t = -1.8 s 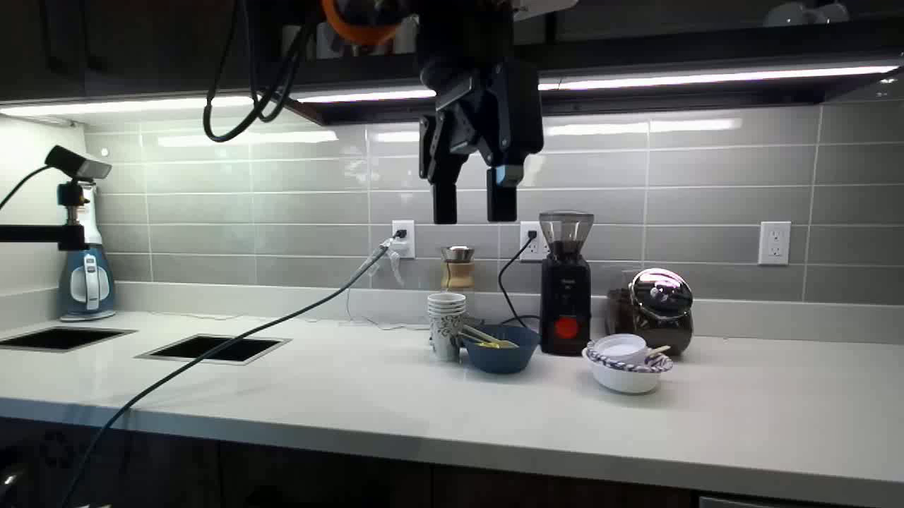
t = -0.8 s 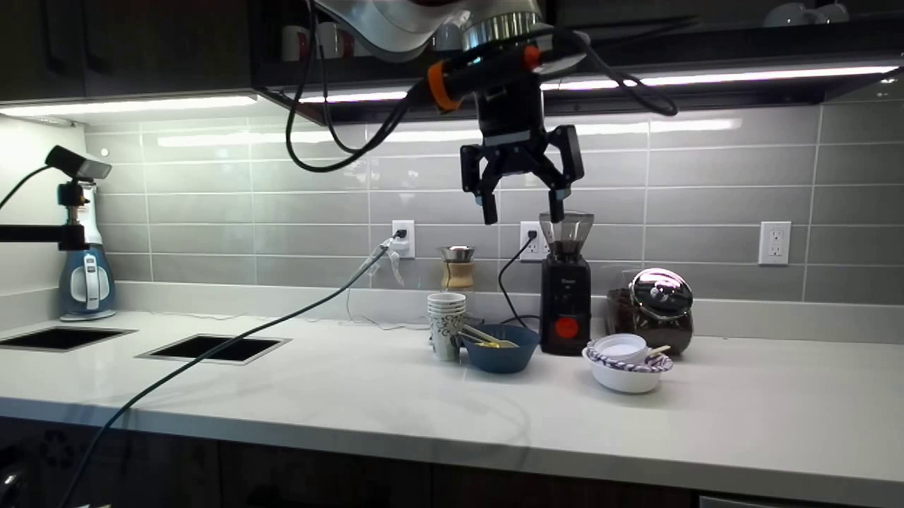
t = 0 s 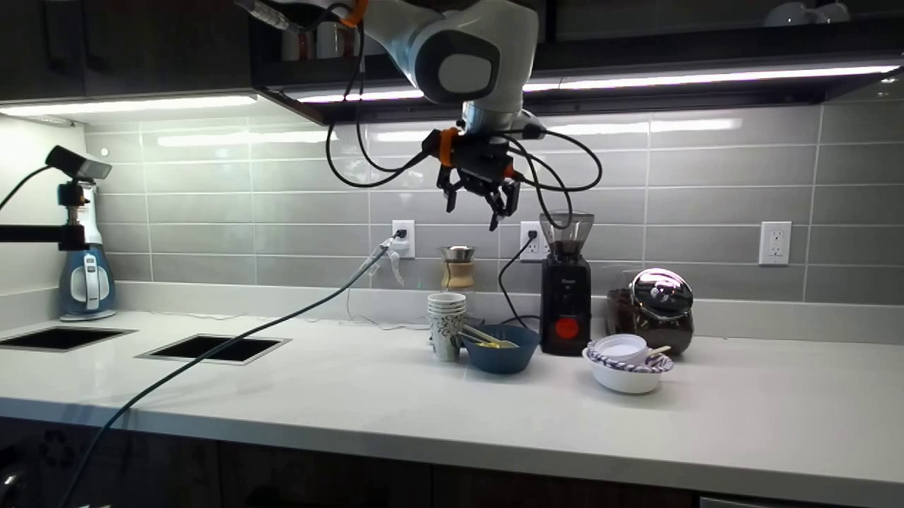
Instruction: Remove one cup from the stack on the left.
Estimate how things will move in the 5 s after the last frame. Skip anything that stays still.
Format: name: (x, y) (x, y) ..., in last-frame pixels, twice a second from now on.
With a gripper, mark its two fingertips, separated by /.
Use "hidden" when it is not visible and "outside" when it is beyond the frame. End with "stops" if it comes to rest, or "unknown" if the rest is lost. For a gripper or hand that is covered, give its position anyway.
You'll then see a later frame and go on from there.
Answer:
gripper: (492, 229)/(453, 212) (497, 226)/(458, 210) (480, 244)/(446, 220) (473, 268)/(447, 239) (474, 282)/(453, 252) (466, 294)/(450, 263) (465, 302)/(453, 281) (463, 304)/(451, 286) (459, 302)/(451, 289) (457, 303)/(451, 294) (453, 300)/(452, 299)

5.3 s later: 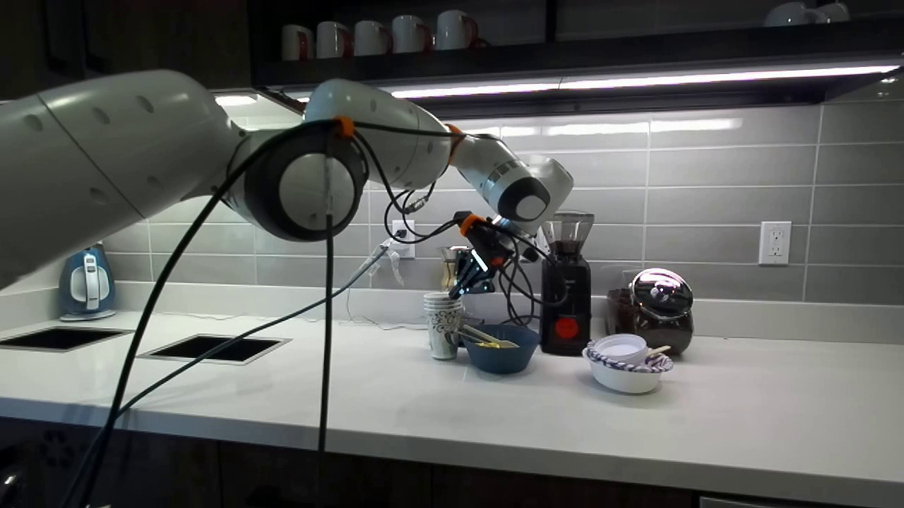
patterned paper cup: (442, 319) (444, 296) (436, 284) (420, 281) (404, 279) (389, 277) (390, 275) (391, 257) (401, 247) (410, 255) (398, 269)
stack of patterned paper cups: (442, 327) (446, 304) (438, 292) (421, 304) (403, 316) (387, 328) stops
gripper: (453, 299)/(452, 299) (454, 276)/(453, 275) (447, 269)/(446, 268) (438, 268)/(437, 267) (419, 271)/(418, 270) (407, 268)/(407, 267) (410, 265)/(409, 264) (408, 242)/(407, 240) (417, 234)/(417, 232) (427, 241)/(427, 239) (417, 245)/(418, 244)

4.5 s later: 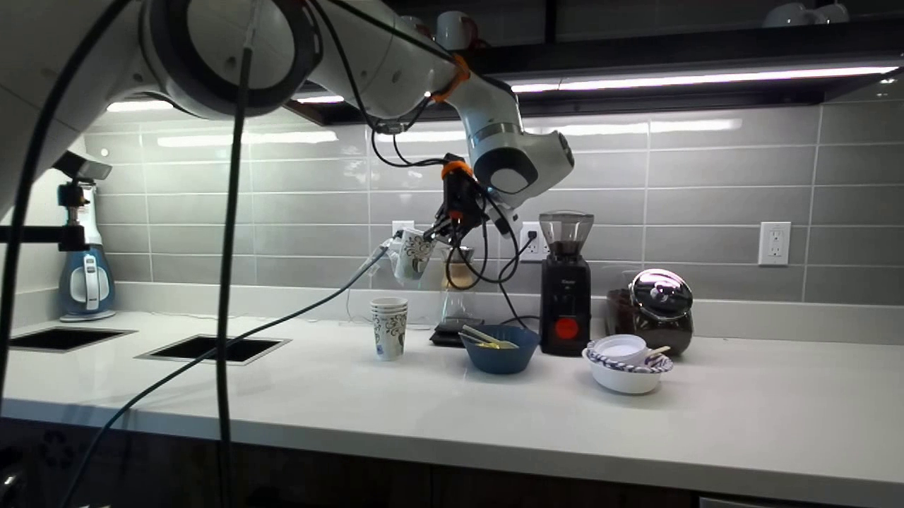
patterned paper cup: (411, 254) (399, 268) (388, 280) (389, 281) (395, 278) (405, 276) (416, 289) (421, 318) (421, 341) (418, 346) (415, 346)
gripper: (426, 241)/(426, 239) (419, 244)/(419, 243) (394, 260)/(394, 259) (393, 260)/(394, 260) (401, 260)/(401, 259) (407, 252)/(407, 251) (416, 264)/(416, 263) (418, 294)/(419, 293) (421, 320)/(421, 319) (404, 321)/(411, 307) (389, 299)/(407, 277)

